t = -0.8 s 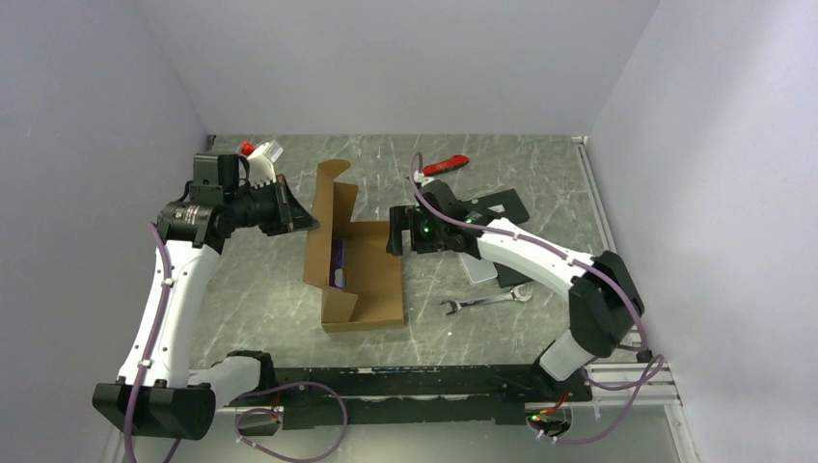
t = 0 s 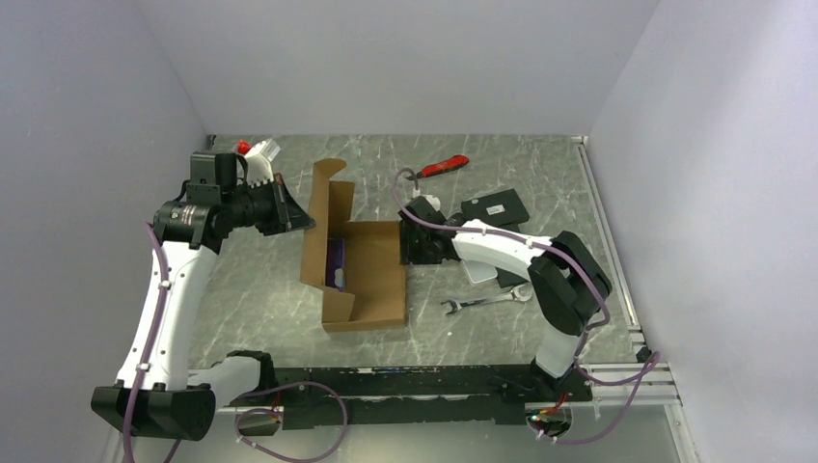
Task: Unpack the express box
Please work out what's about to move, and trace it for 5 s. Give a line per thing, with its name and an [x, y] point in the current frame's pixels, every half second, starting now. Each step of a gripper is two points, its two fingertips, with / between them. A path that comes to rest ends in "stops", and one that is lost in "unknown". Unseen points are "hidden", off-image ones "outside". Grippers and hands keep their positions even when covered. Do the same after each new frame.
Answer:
brown cardboard box: [354, 258] [351, 255] [348, 252] [345, 249] [347, 250] [348, 251] [348, 251] [348, 251] [348, 251] [342, 252] [313, 236]
slim purple package: [336, 269] [345, 268] [353, 268] [360, 267] [361, 268] [362, 269] [379, 266] [381, 266] [386, 265] [391, 246] [479, 178]
robot's left gripper: [314, 221]/[314, 221] [298, 216]/[298, 216] [281, 219]/[281, 219] [283, 220]/[283, 220] [282, 223]/[282, 223] [283, 224]/[283, 224] [283, 224]/[283, 224] [283, 224]/[283, 224] [283, 224]/[283, 224] [274, 226]/[274, 226] [236, 218]/[236, 218]
robot's right gripper: [404, 260]/[422, 260] [424, 258]/[430, 259] [426, 258]/[432, 258] [387, 241]/[420, 236] [359, 260]/[388, 258] [354, 267]/[381, 266] [372, 258]/[398, 256] [368, 257]/[399, 253] [374, 266]/[391, 261] [378, 244]/[391, 240] [474, 159]/[489, 160]

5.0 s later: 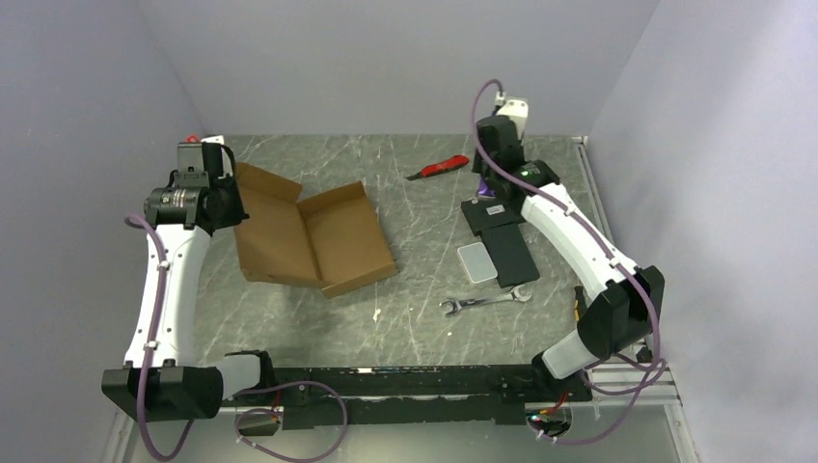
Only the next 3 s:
slim purple package: [487, 171] [486, 196] [442, 230] [413, 255] stops
robot's left gripper: [234, 217]/[234, 217] [224, 224]/[224, 224] [222, 239]/[224, 238] [209, 246]/[234, 239] [187, 235]/[230, 220] [198, 189]/[242, 180] [202, 130]/[250, 149]
robot's right gripper: [484, 158]/[499, 160] [477, 188]/[490, 190] [409, 249]/[421, 244] [403, 252]/[416, 246] [402, 263]/[424, 251] [398, 216]/[435, 200] [505, 153]/[553, 135]

